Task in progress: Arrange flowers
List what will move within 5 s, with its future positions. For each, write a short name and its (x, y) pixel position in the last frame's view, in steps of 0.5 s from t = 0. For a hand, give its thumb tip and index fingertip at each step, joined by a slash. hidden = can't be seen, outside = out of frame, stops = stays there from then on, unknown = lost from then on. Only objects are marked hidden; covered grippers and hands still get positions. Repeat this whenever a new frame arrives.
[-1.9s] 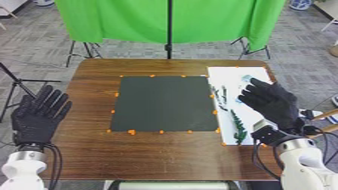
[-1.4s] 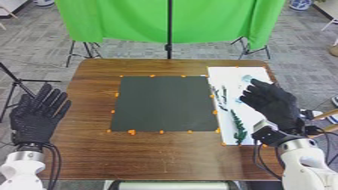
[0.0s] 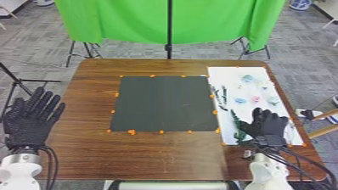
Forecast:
green leafy sprig: (239, 127) (238, 127) (238, 127) (227, 126) (227, 125) (216, 114) (191, 104) (161, 87) (133, 98) (135, 112) (133, 115)
left hand: (20, 99)/(41, 88) (21, 99)/(42, 89) (21, 100)/(43, 90) (23, 101)/(45, 91) (24, 103)/(46, 93) (27, 103)/(49, 93) (30, 101)/(52, 91) (36, 97)/(56, 89) (37, 94)/(59, 84) (42, 92)/(63, 83) (43, 93)/(64, 84)
right hand: (240, 126)/(256, 110) (237, 131)/(250, 115) (234, 136)/(244, 119) (231, 135)/(236, 120) (232, 133)/(240, 122) (212, 116)/(218, 105) (185, 102)/(190, 91) (154, 84)/(160, 73) (125, 103)/(127, 83) (130, 113)/(130, 103) (128, 120)/(129, 105)

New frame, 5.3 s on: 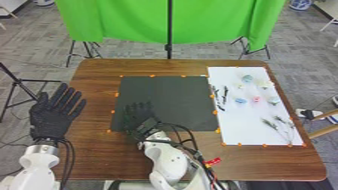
left hand: (44, 93)/(65, 84) (44, 94)/(64, 84) (52, 94)/(72, 86) (55, 94)/(75, 86) (58, 93)/(78, 85) (58, 93)/(78, 85) (52, 95)/(71, 87) (41, 98)/(62, 88) (33, 100)/(54, 90) (31, 104)/(53, 94) (32, 106)/(54, 96)
right hand: (126, 123)/(128, 107) (116, 130)/(117, 112) (118, 133)/(120, 116) (121, 128)/(124, 111) (122, 125)/(127, 107) (121, 124)/(126, 106) (127, 109)/(135, 93) (192, 106)/(204, 92) (273, 119)/(289, 108) (280, 134)/(290, 126) (282, 131)/(285, 123)

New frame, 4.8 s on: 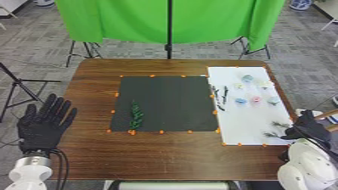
olive three-branched sprig: (281, 130) (277, 111) (232, 104) (188, 98) (168, 98) (164, 104) (161, 110) (161, 112) (161, 114) stops
left hand: (32, 105)/(53, 94) (32, 107)/(54, 97) (39, 105)/(60, 95) (46, 102)/(67, 93) (50, 99)/(70, 91) (51, 97)/(71, 90) (53, 95)/(73, 88) (51, 97)/(71, 89) (49, 98)/(69, 91) stops
right hand: (282, 137)/(288, 129) (281, 122)/(280, 115) (237, 115)/(237, 107) (193, 107)/(193, 100) (172, 106)/(173, 100) (167, 112)/(169, 104) (161, 117)/(164, 109) (163, 121)/(168, 108) (165, 126)/(172, 107) (165, 129)/(172, 108) (163, 130)/(169, 110)

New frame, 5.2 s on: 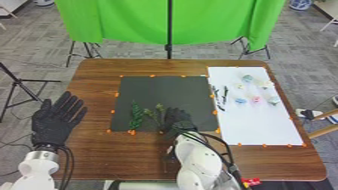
dark forked sprig: (220, 98) (220, 98) (220, 98) (220, 98) (220, 98) (206, 105) (192, 112) (184, 116) (186, 114) stops
left hand: (48, 100)/(68, 92) (47, 101)/(68, 93) (50, 99)/(70, 91) (52, 97)/(71, 89) (55, 95)/(73, 87) (57, 96)/(76, 88) (60, 97)/(78, 89) stops
right hand: (163, 131)/(168, 110) (181, 107)/(193, 91) (193, 104)/(203, 89) (204, 101)/(213, 87) (215, 99)/(223, 84) (203, 108)/(211, 92) (190, 117)/(200, 100) (184, 123)/(194, 105) (187, 119)/(199, 103) (187, 117)/(199, 102) (205, 116)/(212, 102)

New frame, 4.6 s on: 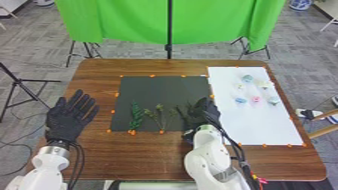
light blue flower: (241, 101) (241, 101) (241, 101) (241, 101) (240, 101) (227, 98) (174, 89) (132, 90) (120, 105) (118, 109) (121, 112)
left hand: (62, 98)/(81, 90) (60, 97)/(79, 90) (59, 97)/(77, 89) (57, 97)/(76, 89) (57, 97)/(75, 89) (56, 99)/(74, 90) (50, 101)/(69, 92) (44, 93)/(63, 83) (43, 88)/(63, 79) stops
right hand: (187, 117)/(199, 102) (209, 115)/(215, 102) (230, 113)/(232, 102) (246, 111)/(244, 102) (239, 109)/(240, 100) (226, 105)/(226, 96) (176, 93)/(176, 83) (133, 93)/(132, 81) (121, 106)/(117, 92) (118, 111)/(115, 97) (120, 115)/(118, 98)

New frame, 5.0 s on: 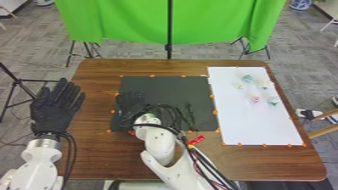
light blue flower: (121, 112) hidden (129, 117) stops
pink flower: (256, 100) (256, 100) (256, 100) (256, 100) hidden hidden (230, 82) (193, 71) (164, 83) (135, 94) (133, 100)
left hand: (46, 88)/(64, 79) (47, 89)/(65, 80) (45, 94)/(64, 86) (43, 99)/(62, 90) (43, 98)/(63, 89) (45, 98)/(64, 88) (45, 99)/(65, 90) (47, 97)/(66, 88) (50, 90)/(70, 82) (54, 84)/(73, 75) (53, 84)/(73, 75)
right hand: (120, 115)/(118, 98) (123, 115)/(120, 99) (148, 98)/(149, 82) (216, 91)/(218, 78) (249, 100)/(252, 91) (246, 106)/(250, 97) (229, 92)/(233, 82) (195, 78)/(196, 68) (166, 88)/(165, 77) (137, 98)/(135, 85) (136, 102)/(133, 87)

